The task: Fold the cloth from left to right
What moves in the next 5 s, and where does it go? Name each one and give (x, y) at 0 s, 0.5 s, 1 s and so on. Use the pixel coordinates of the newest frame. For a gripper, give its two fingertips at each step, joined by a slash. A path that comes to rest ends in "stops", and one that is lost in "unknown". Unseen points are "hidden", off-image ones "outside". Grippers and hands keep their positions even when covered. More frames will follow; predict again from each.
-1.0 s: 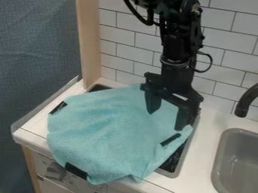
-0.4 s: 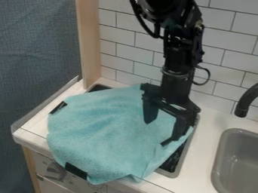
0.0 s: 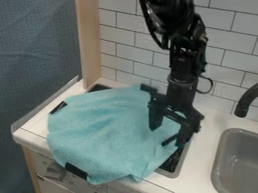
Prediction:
light blue cloth: (116, 131) (116, 131) (116, 131) (116, 131) (117, 131) (115, 131) (108, 130) (102, 130) (101, 129) (99, 128) (99, 128)
black robot gripper: (152, 131)/(179, 147) (157, 134)/(181, 151) (160, 139)/(183, 154) (166, 147)/(174, 152) (167, 149)/(172, 152) (163, 144)/(167, 148) (144, 127)/(148, 131) (117, 117)/(121, 119) (106, 116)/(111, 119) (96, 116)/(101, 118) (88, 111)/(99, 117)

